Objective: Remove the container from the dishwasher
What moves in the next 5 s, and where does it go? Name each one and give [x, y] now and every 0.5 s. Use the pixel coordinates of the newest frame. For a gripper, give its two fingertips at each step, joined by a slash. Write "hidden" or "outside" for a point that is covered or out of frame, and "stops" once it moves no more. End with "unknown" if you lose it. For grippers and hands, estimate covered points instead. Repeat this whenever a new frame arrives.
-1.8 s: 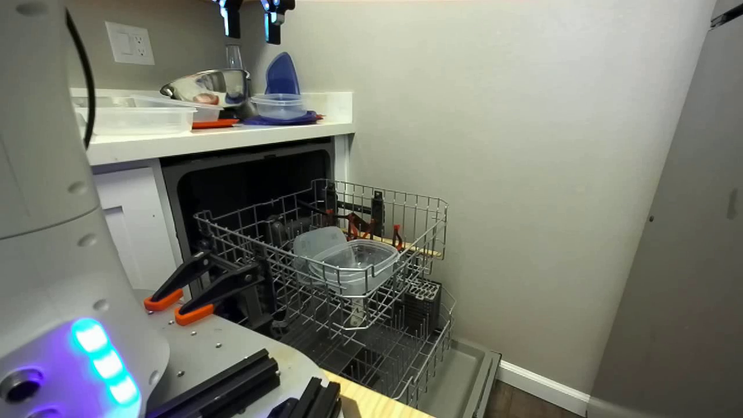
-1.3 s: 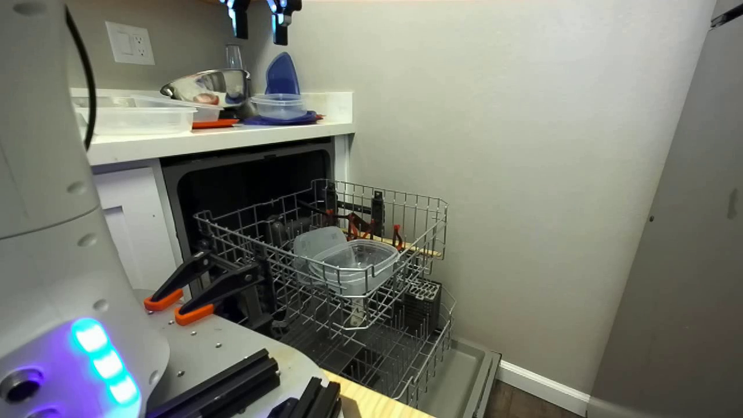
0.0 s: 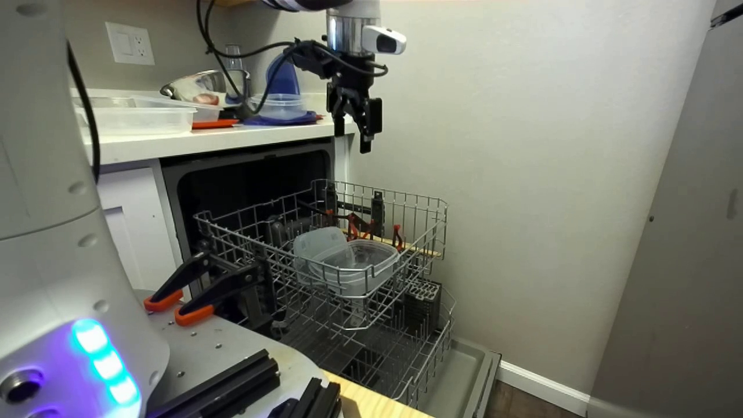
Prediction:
clear plastic container: [355, 267] [355, 267] [355, 267] [355, 267] [355, 267] [355, 267] [355, 267] [356, 267] [358, 265] [354, 253] [347, 223]
gripper: [363, 151]/[340, 136] [376, 170]/[349, 157] [375, 170]/[349, 158] [386, 203]/[358, 191] [394, 242]/[360, 234] [404, 245]/[367, 247] [390, 236]/[355, 242] [397, 248]/[362, 254] [390, 254]/[366, 257] [383, 257]/[376, 258] [381, 234]/[380, 235]

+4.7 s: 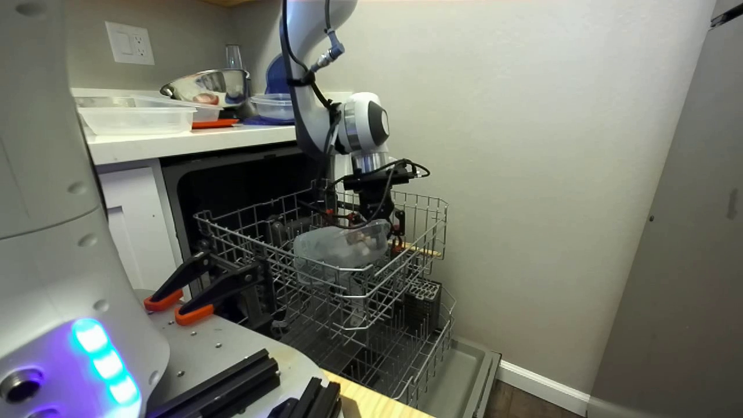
clear plastic container: [351, 246] [344, 204] [349, 182] [328, 155] [300, 135] [270, 119] [239, 103] [244, 106] [252, 111] [244, 111] [233, 109]
gripper: [384, 253]/[380, 253] [378, 216]/[376, 216] [382, 196]/[381, 196] [363, 167]/[362, 167] [327, 135]/[326, 135] [280, 113]/[278, 112] [267, 113]/[266, 112] [279, 109]/[278, 108] [293, 123]/[292, 123] [276, 121]/[275, 120] [268, 113]/[266, 113]

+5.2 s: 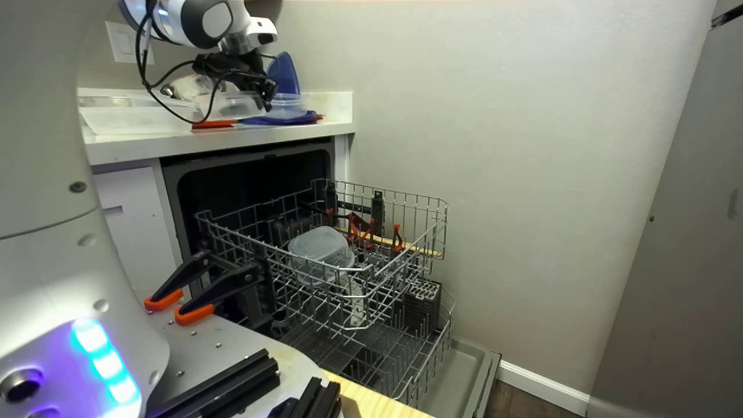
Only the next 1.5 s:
gripper: [268, 110]/[261, 108] [270, 103]/[251, 98] [276, 97]/[250, 91] [276, 97]/[250, 91]

